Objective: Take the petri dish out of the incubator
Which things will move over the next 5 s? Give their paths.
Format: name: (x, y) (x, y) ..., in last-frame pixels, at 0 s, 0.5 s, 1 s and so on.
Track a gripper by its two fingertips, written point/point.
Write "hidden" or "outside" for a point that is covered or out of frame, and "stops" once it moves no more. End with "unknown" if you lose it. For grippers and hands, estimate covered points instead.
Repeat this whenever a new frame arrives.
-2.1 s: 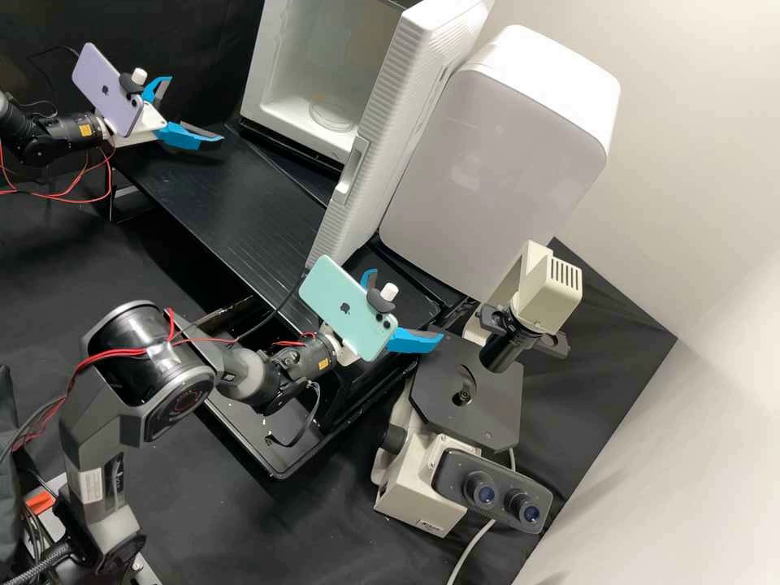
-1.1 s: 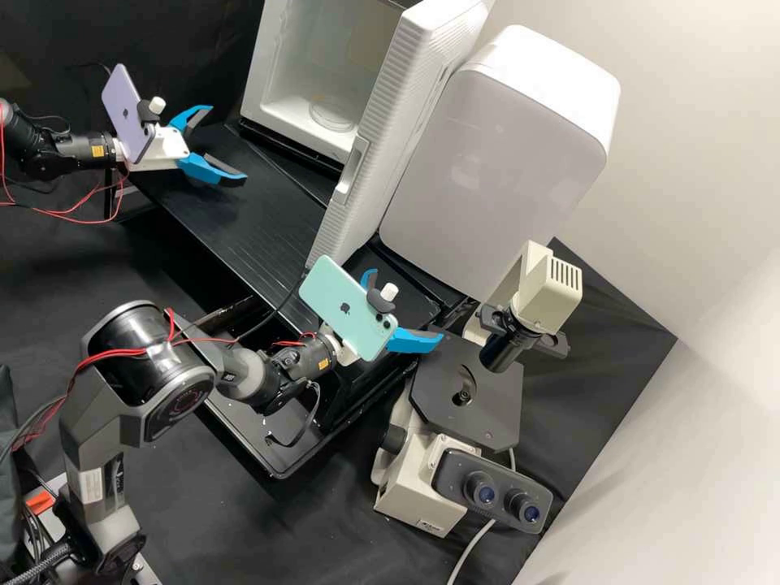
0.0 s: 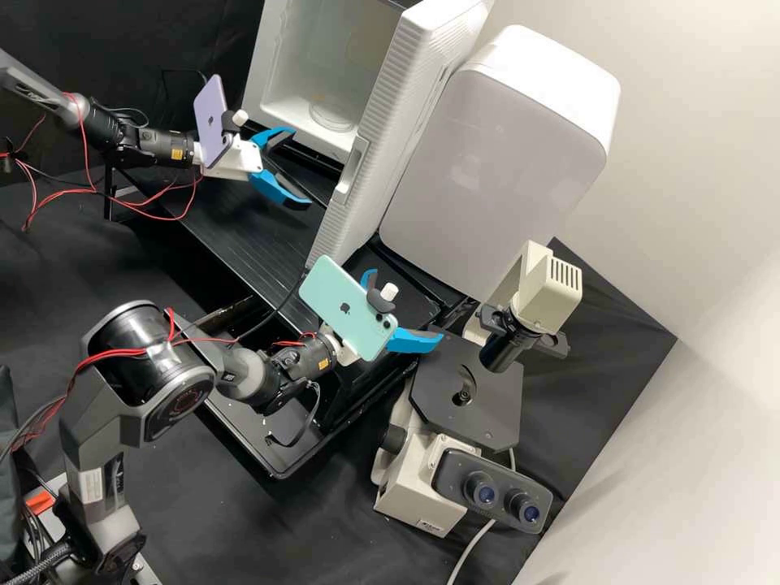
robot's left gripper: (302, 203)/(284, 136) (313, 157)/(278, 101) (325, 144)/(286, 90) (336, 137)/(291, 92) (342, 129)/(294, 85) (341, 132)/(290, 86) (343, 130)/(290, 84) (350, 136)/(299, 89) (348, 124)/(327, 103) stops

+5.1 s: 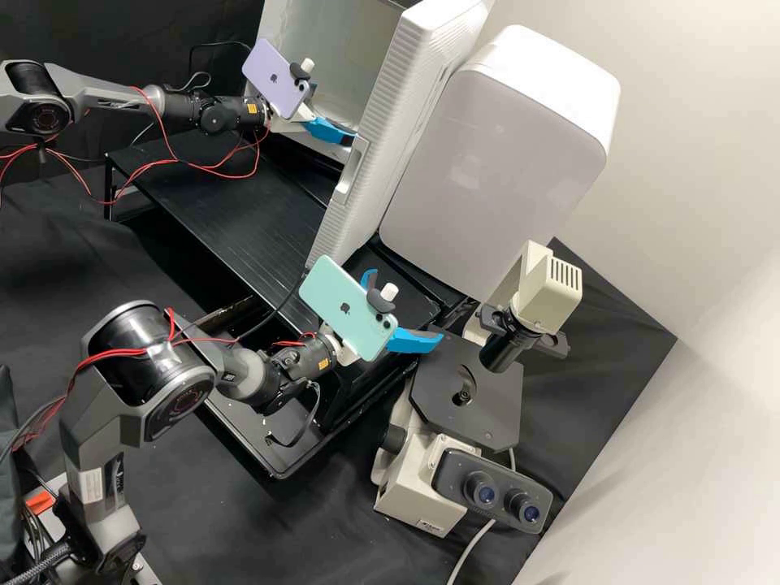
clear petri dish: (333, 112) (333, 112) (333, 112) (334, 113) (334, 114) (333, 114) (332, 114) (327, 112) (321, 117) (302, 151) (284, 185)
robot's left gripper: (348, 128)/(328, 107) (348, 128)/(328, 107) (348, 127)/(328, 107) (347, 128)/(327, 108) (347, 128)/(326, 108) (347, 128)/(326, 107) (339, 133)/(320, 111) (334, 126)/(315, 103) (328, 130)/(310, 106) (308, 136)/(294, 108) (279, 191)/(275, 159)

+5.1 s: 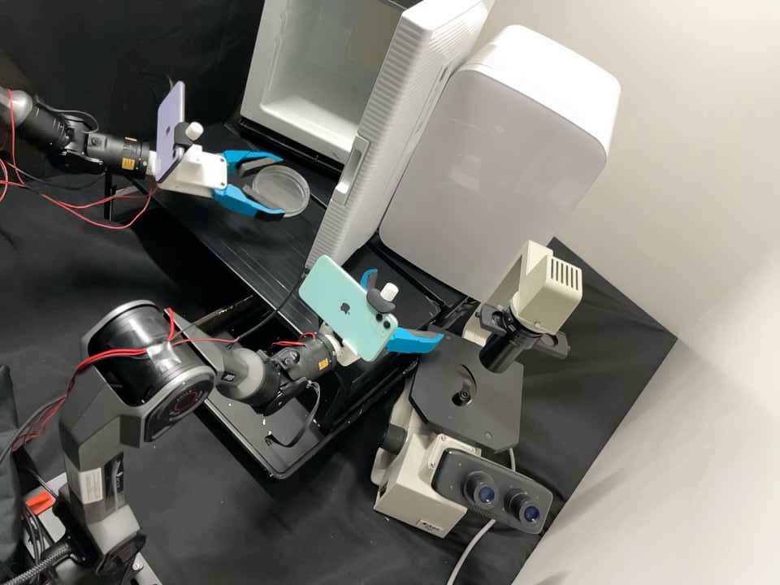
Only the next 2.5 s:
clear petri dish: (280, 191) (271, 206) (267, 209) stops
robot's left gripper: (274, 204)/(272, 172) (264, 219)/(263, 190) (258, 238)/(248, 176) (260, 240)/(249, 171) (259, 241)/(248, 162) (256, 219)/(237, 137)

